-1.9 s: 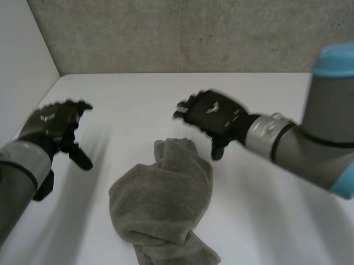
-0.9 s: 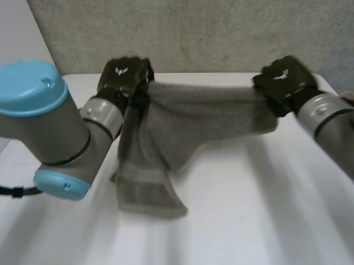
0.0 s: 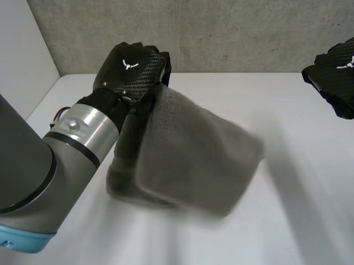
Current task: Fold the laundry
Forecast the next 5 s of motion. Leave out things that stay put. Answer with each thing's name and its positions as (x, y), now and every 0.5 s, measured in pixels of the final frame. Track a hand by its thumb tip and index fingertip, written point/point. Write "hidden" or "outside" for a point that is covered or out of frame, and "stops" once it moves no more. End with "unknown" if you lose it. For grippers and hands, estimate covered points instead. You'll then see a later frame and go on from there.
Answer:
gray towel: (180, 155) (172, 168) (165, 166) (164, 165) (165, 165) (168, 160) (173, 152) (202, 155) (224, 157) stops
left hand: (155, 94)/(166, 83) (154, 111)/(163, 96) (121, 132)/(138, 87) (111, 151)/(127, 98) (108, 169)/(122, 115) (108, 177)/(120, 122) (108, 178)/(121, 123) (132, 202)/(151, 156) (151, 219)/(175, 179) (157, 215)/(179, 179) (159, 209)/(178, 179)
right hand: (324, 99)/(305, 78) (283, 137)/(257, 101) (250, 190)/(216, 148) (220, 204)/(191, 170) (189, 206)/(170, 184) (206, 185)/(192, 167) (253, 149)/(244, 131) (292, 146)/(281, 128) (319, 145)/(306, 127) (315, 148)/(302, 131) (315, 148)/(302, 131)

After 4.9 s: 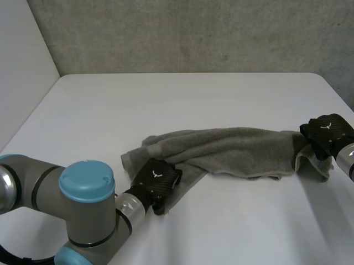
gray towel: (224, 158) (225, 156) (239, 152) (228, 154) (212, 139) (198, 124) (206, 143) (207, 137) (205, 134) (202, 132) (197, 127)
left hand: (159, 213)/(179, 179) (161, 196)/(176, 176) (141, 165)/(151, 146) (123, 128)/(130, 116) (109, 110)/(115, 101) (98, 112)/(104, 103) (89, 127)/(95, 116) (86, 83)/(91, 74) (75, 78)/(82, 69) (64, 73)/(72, 65) (61, 75)/(70, 68)
right hand: (315, 148)/(302, 131) (316, 147)/(302, 130) (324, 130)/(312, 113) (304, 131)/(291, 114) (283, 129)/(270, 113) (274, 137)/(257, 121) (294, 188)/(260, 161) (249, 209)/(221, 160) (259, 195)/(242, 158) (269, 181)/(263, 156) (285, 151)/(282, 133)

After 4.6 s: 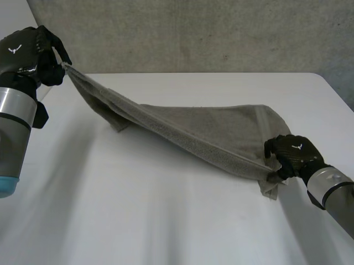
gray towel: (202, 131) (196, 126) (199, 136) (199, 137) (208, 114) (218, 145) (207, 125) (197, 121) (202, 144) (205, 153) (205, 152)
left hand: (62, 72)/(70, 64) (61, 76)/(70, 70) (61, 86)/(70, 80) (61, 88)/(69, 82) (52, 91)/(60, 84) (80, 113)/(86, 106) (84, 97)/(91, 89) (84, 119)/(90, 112) (68, 134)/(76, 126) (62, 132)/(70, 117) (78, 134)/(84, 103)
right hand: (270, 178)/(267, 155) (289, 145)/(285, 127) (283, 172)/(273, 158) (293, 174)/(282, 160) outside (326, 134)/(310, 122) (305, 120)/(290, 107) (287, 145)/(272, 131) (315, 151)/(299, 138) (334, 147)/(317, 131) (329, 156)/(309, 130)

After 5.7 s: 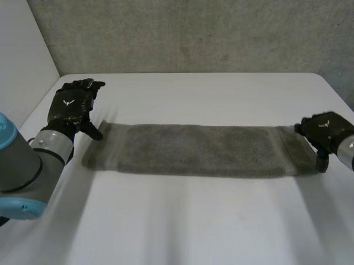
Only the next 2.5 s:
gray towel: (204, 150) (208, 152) (212, 155) (215, 157) (209, 160) (210, 158)
left hand: (100, 137)/(104, 84) (102, 139)/(105, 84) (103, 140)/(106, 85) (110, 142)/(113, 86) (137, 146)/(147, 88) (149, 157)/(160, 100)
right hand: (321, 169)/(296, 129) (269, 158)/(249, 127) (217, 147)/(201, 124) (185, 142)/(169, 124) (228, 164)/(203, 131) (263, 171)/(248, 149)

